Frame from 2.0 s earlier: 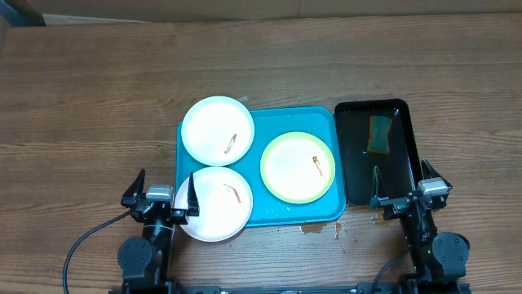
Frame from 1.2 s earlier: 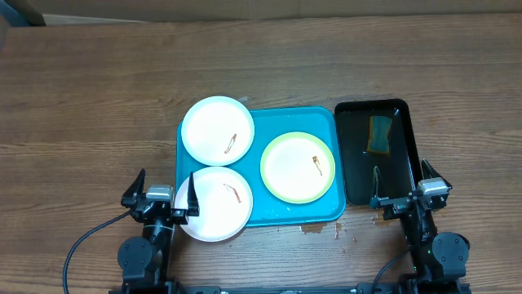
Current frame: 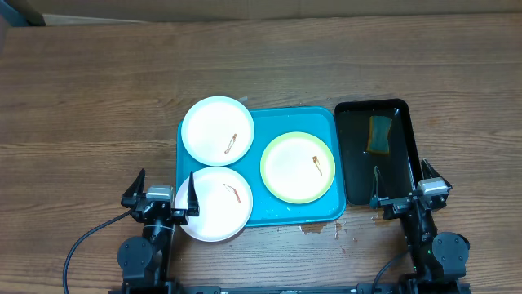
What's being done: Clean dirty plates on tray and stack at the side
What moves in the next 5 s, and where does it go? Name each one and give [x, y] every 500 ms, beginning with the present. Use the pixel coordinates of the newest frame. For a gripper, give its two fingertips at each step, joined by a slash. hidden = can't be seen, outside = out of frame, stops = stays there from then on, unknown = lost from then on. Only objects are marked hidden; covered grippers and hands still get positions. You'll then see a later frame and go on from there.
robot's right gripper: [376, 168]/[420, 162] [376, 168]/[420, 162] [376, 168]/[420, 162] [376, 168]/[420, 162] [372, 169]/[417, 159] [388, 156]/[437, 147] [367, 113]/[407, 113] [363, 136]/[392, 141] [365, 138]/[390, 142] [373, 141]/[383, 143] [373, 140]/[379, 141]

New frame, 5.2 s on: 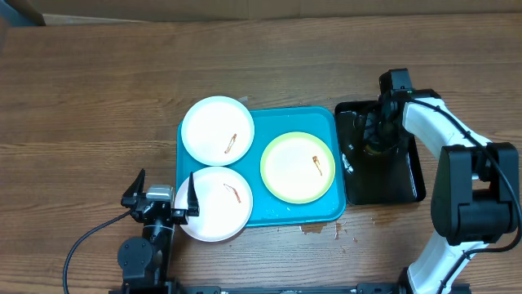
robot's left gripper: [145, 171]/[190, 174] [145, 171]/[190, 174] [145, 171]/[190, 174] [140, 166]/[187, 169] [143, 153]/[194, 168] [193, 132]/[209, 134] [235, 157]/[252, 155] [262, 165]/[274, 164] [261, 163]/[263, 163] [257, 163]/[263, 162] [255, 163]/[264, 162]

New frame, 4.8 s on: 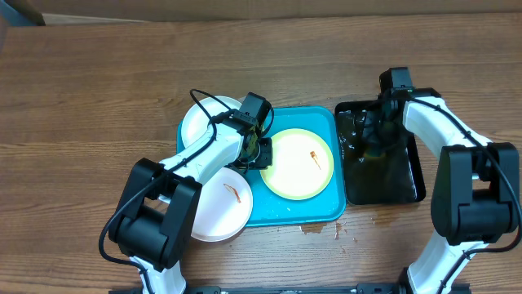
green and yellow sponge: [376, 140] [383, 131] [376, 142] [380, 145] [365, 150] [313, 161] [316, 162] [321, 163] [322, 164] [314, 165] [327, 157]
robot's right gripper: [374, 142]/[374, 142] [380, 128]/[381, 128] [377, 137]/[378, 137] [396, 141]/[396, 141] [367, 141]/[367, 141] [309, 158]/[309, 158] [318, 153]/[318, 153] [324, 155]/[325, 155] [321, 156]/[321, 156] [306, 162]/[306, 162] [311, 145]/[311, 145]

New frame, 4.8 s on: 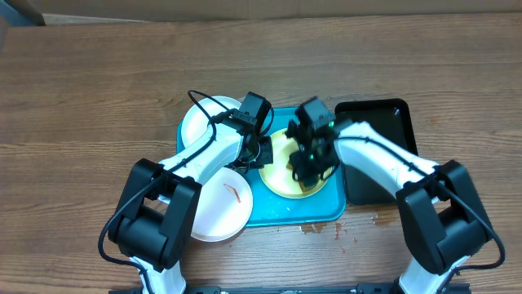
yellow plate: [295, 163] [295, 163] [295, 163] [295, 163] [294, 163] [293, 163] [292, 160] [299, 132] [329, 116] [364, 117] [416, 105]
green and yellow sponge: [303, 173] [362, 132] [366, 141] [370, 148] stops
robot's left gripper: [260, 163]/[260, 163] [258, 163]/[261, 162] [254, 163]/[265, 161] [253, 163]/[265, 161] [254, 163]/[260, 162] [258, 163]/[258, 163] [255, 164]/[255, 164] [262, 131]/[262, 131] [290, 112]/[290, 112] [324, 105]/[324, 105] [388, 98]/[388, 98]
robot's right gripper: [301, 172]/[301, 172] [359, 130]/[359, 130] [362, 145]/[375, 147] [366, 102]/[402, 110] [369, 101]/[406, 110] [369, 101]/[406, 110] [369, 101]/[406, 110] [369, 101]/[406, 110] [379, 89]/[414, 99] [489, 106]/[517, 136] [511, 116]/outside

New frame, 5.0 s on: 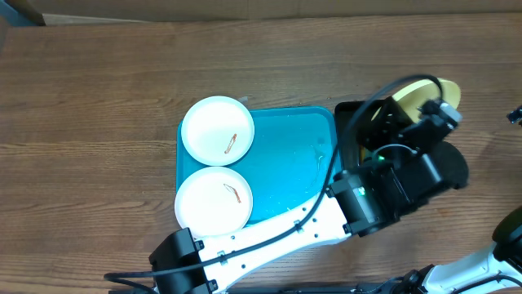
yellow plate: [416, 105] [428, 67] [341, 66] [251, 71] [153, 105] [95, 128] stops
robot's left gripper: [388, 98]/[388, 98] [408, 60]/[408, 60] [332, 72]/[333, 72] [191, 71]/[191, 71] [55, 136]/[55, 135] [71, 156]/[92, 131] [137, 139]/[148, 111] [193, 136]/[208, 123] [227, 149]/[253, 149] [203, 186]/[226, 185] [172, 231]/[186, 223]

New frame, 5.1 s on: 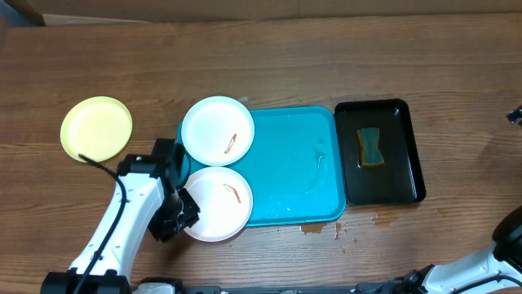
pinkish white plate: [214, 203] [214, 203] [223, 217] [254, 173] [289, 168] [289, 178] [289, 177] [289, 175] [289, 172] [287, 168] [282, 164]
robot's left gripper: [174, 236]/[188, 227] [183, 239]/[192, 232] [192, 243]/[192, 242] [217, 190]/[217, 190] [253, 175]/[254, 175] [240, 176]/[265, 175] [245, 170]/[263, 171] [250, 170]/[258, 170] [253, 170]/[253, 170] [241, 172]/[252, 169] [243, 169]/[246, 168]

